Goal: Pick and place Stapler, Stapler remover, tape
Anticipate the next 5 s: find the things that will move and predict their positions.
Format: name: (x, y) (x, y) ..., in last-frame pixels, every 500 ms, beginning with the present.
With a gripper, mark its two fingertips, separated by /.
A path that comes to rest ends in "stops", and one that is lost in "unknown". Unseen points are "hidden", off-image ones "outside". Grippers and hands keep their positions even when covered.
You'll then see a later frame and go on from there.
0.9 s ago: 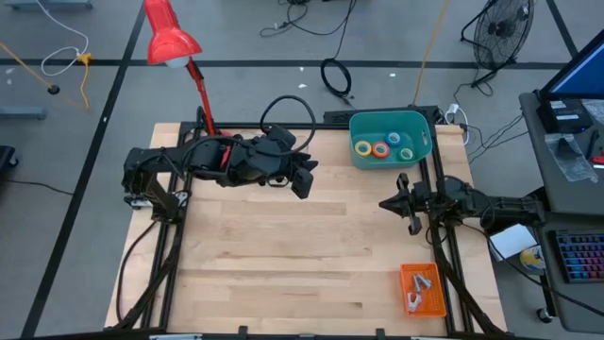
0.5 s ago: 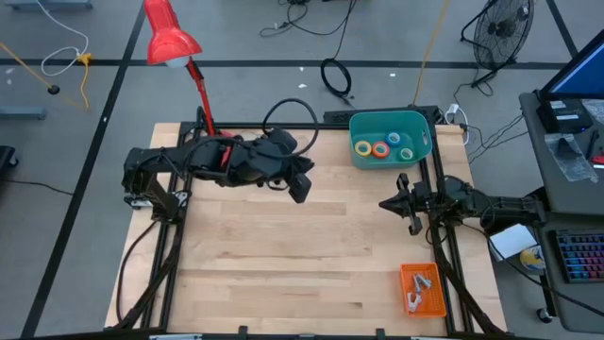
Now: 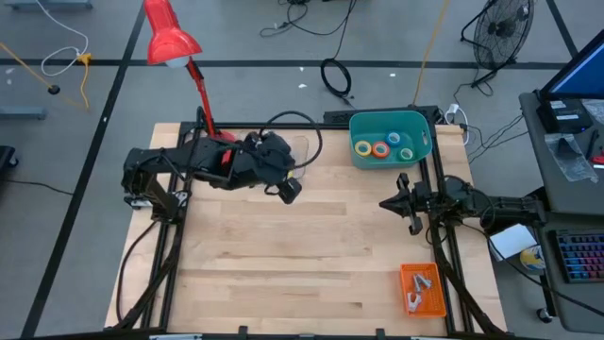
robot's left gripper: (296, 162)/(296, 162) (285, 173)/(285, 173) (270, 187)/(270, 187) (252, 192)/(252, 192) (236, 182)/(236, 182) (239, 191)/(239, 191) (228, 189)/(228, 189) (231, 196)/(231, 196) (234, 199)/(234, 199) (236, 201)/(236, 201) (234, 193)/(234, 194)

